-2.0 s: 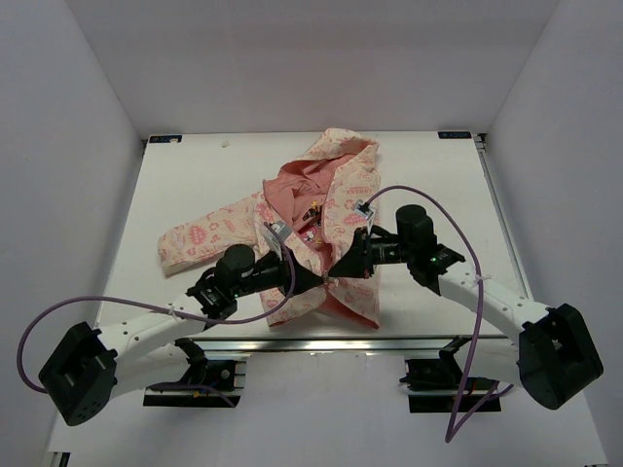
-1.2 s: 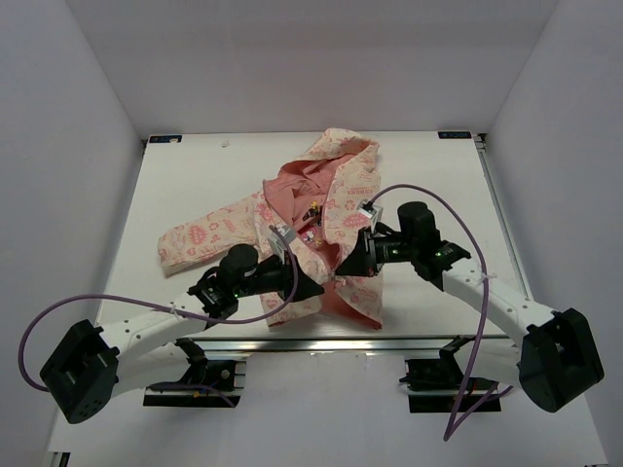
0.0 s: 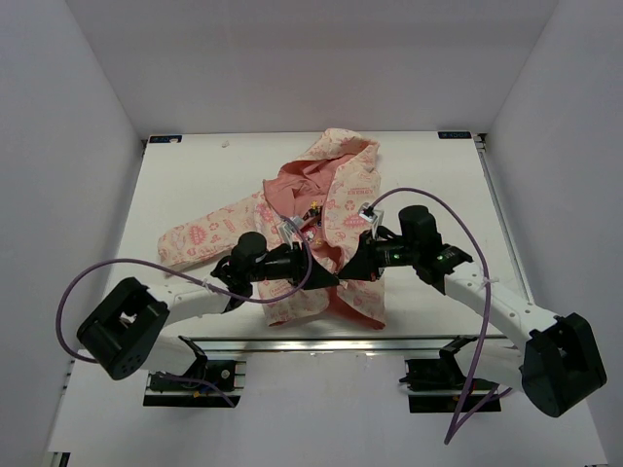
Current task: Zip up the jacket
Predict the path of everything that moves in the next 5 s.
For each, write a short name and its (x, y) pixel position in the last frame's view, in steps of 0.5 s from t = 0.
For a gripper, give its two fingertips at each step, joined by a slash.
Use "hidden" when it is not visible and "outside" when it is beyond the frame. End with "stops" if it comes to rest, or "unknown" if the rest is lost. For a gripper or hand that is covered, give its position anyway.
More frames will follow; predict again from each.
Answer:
robot's left gripper: (331, 278)/(339, 281) (335, 276)/(339, 277) (335, 275)/(335, 275) (332, 275)/(332, 275) (330, 277)/(330, 277) (329, 277)/(329, 277) (328, 278)/(328, 278) (328, 280)/(328, 280) (326, 283)/(326, 283) stops
robot's right gripper: (338, 274)/(338, 274) (339, 273)/(339, 273) (340, 274)/(340, 274) (337, 271)/(337, 271) (341, 273)/(353, 264) (330, 293)/(352, 269) (331, 294)/(352, 269) (328, 289)/(339, 276) (330, 286)/(330, 285) stops

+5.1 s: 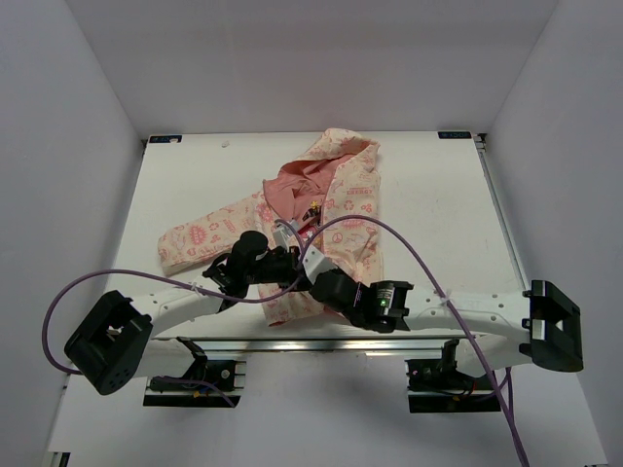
robot's left gripper: (325, 286)/(325, 286) (322, 272)/(322, 272) (299, 283)/(321, 286) (295, 290)/(313, 293) (297, 318)/(312, 317) (302, 301)/(316, 300) (308, 292)/(310, 292) (307, 291)/(307, 291) (304, 303)/(304, 303) (294, 320)/(294, 320) (286, 340)/(286, 340)
robot's right gripper: (330, 281)/(330, 281) (329, 260)/(329, 260) (325, 285)/(325, 285) (325, 296)/(325, 296) (317, 298)/(317, 298) (314, 295)/(314, 295) (317, 294)/(317, 294) (321, 282)/(321, 282) (328, 254)/(328, 254) (340, 183)/(340, 183) (397, 121)/(397, 121)

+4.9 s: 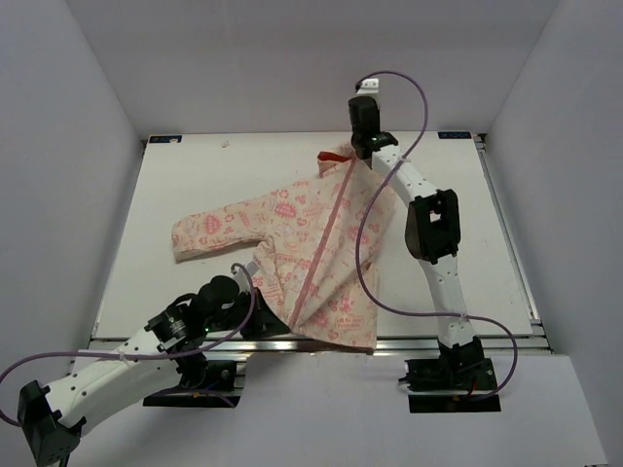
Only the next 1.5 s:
robot's left gripper: (289, 329)/(289, 329) (274, 331)/(302, 322) (219, 218)/(245, 200) (163, 216)/(184, 194)
robot's right gripper: (371, 125)/(371, 125) (372, 134)/(393, 133) (403, 154)/(434, 160) (443, 213)/(473, 227)

